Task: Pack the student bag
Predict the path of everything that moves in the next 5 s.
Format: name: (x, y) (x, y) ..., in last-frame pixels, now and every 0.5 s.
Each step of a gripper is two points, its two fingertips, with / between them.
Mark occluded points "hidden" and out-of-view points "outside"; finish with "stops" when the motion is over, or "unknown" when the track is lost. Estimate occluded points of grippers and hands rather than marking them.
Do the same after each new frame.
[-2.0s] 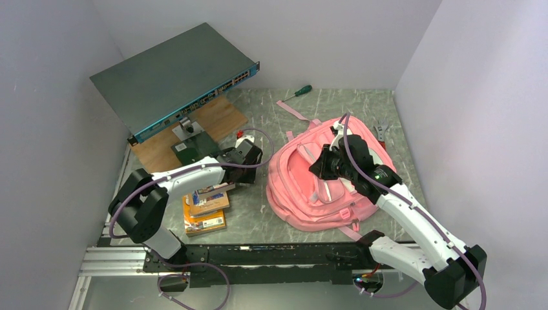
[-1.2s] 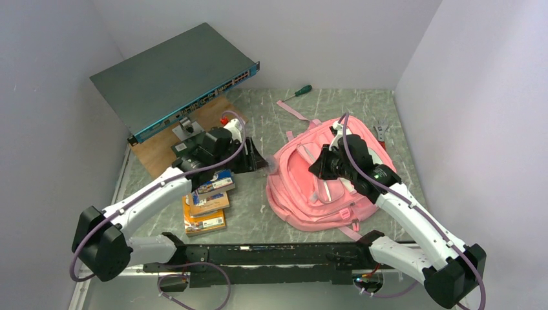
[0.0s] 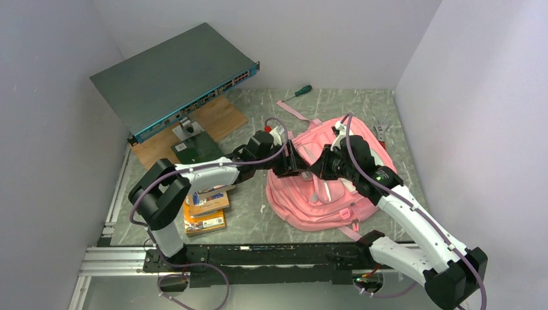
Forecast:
robot's left gripper: (299, 173)/(309, 168) (290, 172)/(305, 168) (292, 184)/(299, 185) (307, 194)/(311, 194) (308, 186)/(313, 186) (293, 185)/(302, 187) (280, 179)/(293, 180) (284, 143)/(295, 143) (292, 151)/(302, 150) (298, 156)/(299, 155) (291, 159)/(291, 159)
robot's right gripper: (311, 168)/(311, 168) (311, 168)/(312, 168) (311, 169)/(312, 169) (311, 169)/(311, 169) (309, 171)/(310, 171) (305, 175)/(306, 175) (304, 177)/(305, 177) (305, 181)/(305, 181) (305, 181)/(306, 181) (306, 183)/(307, 183) (304, 186)/(309, 186)

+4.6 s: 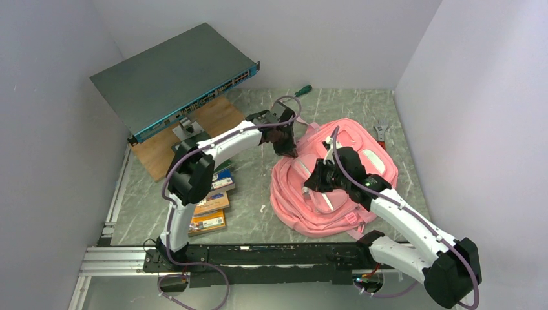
pink backpack: (333, 177) (329, 178) (326, 178) (324, 178) (323, 178) stops
robot's left gripper: (296, 156)/(296, 156) (288, 159)/(288, 159) (286, 159)/(286, 159) (284, 160)/(284, 160) (274, 165)/(274, 165) (266, 179)/(266, 179) (258, 184)/(267, 182) (267, 189)/(268, 189) (264, 188)/(264, 188) (264, 187)/(264, 187) (268, 179)/(268, 179)
robot's right gripper: (306, 184)/(307, 183) (303, 189)/(310, 188) (304, 164)/(320, 168) (318, 148)/(323, 151) (329, 142)/(332, 144) (315, 140)/(323, 141) (274, 144)/(287, 142) (271, 160)/(284, 157) (263, 168)/(272, 165) (263, 171)/(269, 168) (273, 156)/(287, 149)

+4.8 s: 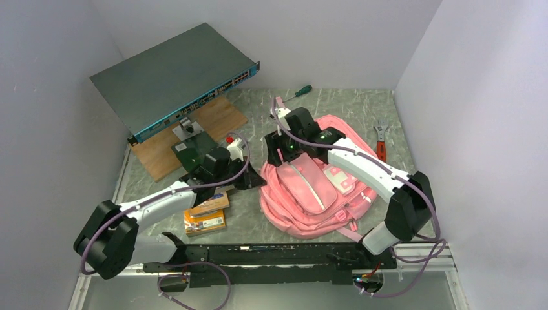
robot's left gripper: (265, 182)/(265, 182) (271, 177)/(271, 177) (270, 177)/(270, 177) (271, 176)/(271, 176) (270, 178)/(270, 178) (271, 177)/(271, 177) (270, 177)/(270, 177) (273, 175)/(273, 175) stops
robot's right gripper: (269, 161)/(283, 154) (271, 160)/(282, 152) (264, 171)/(269, 165) (274, 151)/(290, 143) (269, 167)/(278, 159) (269, 170)/(277, 163) (270, 178)/(276, 167) (270, 167)/(278, 165) (280, 170)/(286, 173) (280, 165)/(286, 168) (278, 164)/(285, 166)

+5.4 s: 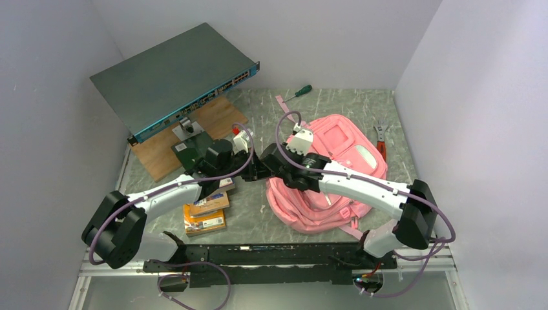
pink backpack: (325, 174) (325, 174) (325, 175) (325, 175) (325, 175) (320, 172) (314, 168) (313, 164) (310, 162) stops
robot's left gripper: (275, 174)/(275, 174) (274, 175)/(274, 175) (273, 175)/(273, 175) (273, 176)/(273, 176) (270, 176)/(270, 176) (262, 169)/(262, 169) (256, 162)/(256, 162) (257, 163)/(257, 163) (256, 160)/(256, 160) (248, 163)/(261, 161) (256, 189)/(275, 191)
robot's right gripper: (279, 164)/(284, 165) (279, 165)/(284, 167) (281, 165)/(286, 168) (284, 165)/(288, 167) (284, 168)/(285, 168) (285, 193)/(285, 193) (299, 212)/(300, 212) (318, 206)/(319, 206) (324, 193)/(335, 195) (339, 198)/(350, 204) (339, 204)/(345, 208)

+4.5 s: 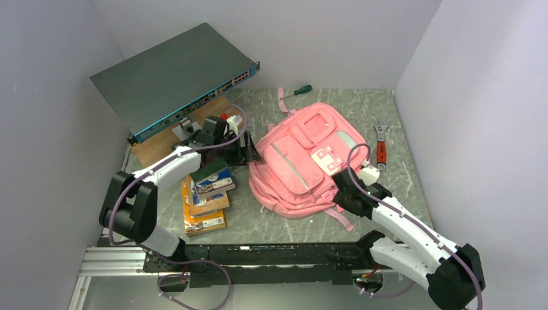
robot's left gripper: (247, 164)/(262, 161) (256, 189)/(275, 192) (258, 192)/(273, 193) (261, 193)/(269, 193) (263, 193)/(269, 193) (264, 193)/(269, 193) (264, 193)/(269, 193) (266, 191)/(268, 191) (256, 186)/(270, 185) (273, 199)/(288, 205) (292, 218)/(304, 223)
robot's right gripper: (340, 199)/(351, 205) (339, 205)/(345, 209) (335, 205)/(342, 209) (335, 206)/(337, 207) (331, 204)/(335, 205) (332, 204)/(339, 208) (334, 203)/(335, 204) (320, 210)/(320, 210) (294, 215)/(297, 217) (308, 196)/(320, 202) (316, 201)/(328, 208)

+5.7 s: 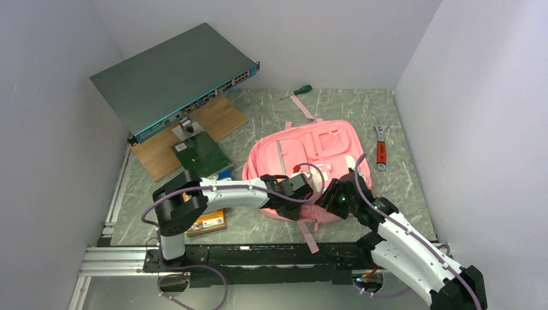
pink backpack: (307, 170) (307, 167) (311, 161) (315, 160) (317, 162) (318, 163) (319, 164) (323, 162) (327, 161) stops
robot's left gripper: (294, 218)/(295, 218) (280, 208)/(281, 208) (295, 198)/(296, 198) (302, 196)/(303, 197) (307, 202)/(308, 202) (309, 205)/(309, 206) (311, 209)/(312, 209) (307, 208)/(308, 208) (284, 192)/(285, 192) (285, 188)/(286, 188) (282, 187)/(283, 187)
robot's right gripper: (317, 202)/(328, 208) (344, 187)/(350, 196) (325, 165)/(345, 172) (317, 184)/(325, 197) (319, 192)/(322, 201) (320, 197)/(321, 202) (321, 200)/(323, 203) (327, 202)/(327, 202) (342, 196)/(342, 196) (315, 176)/(331, 177) (301, 190)/(307, 182)

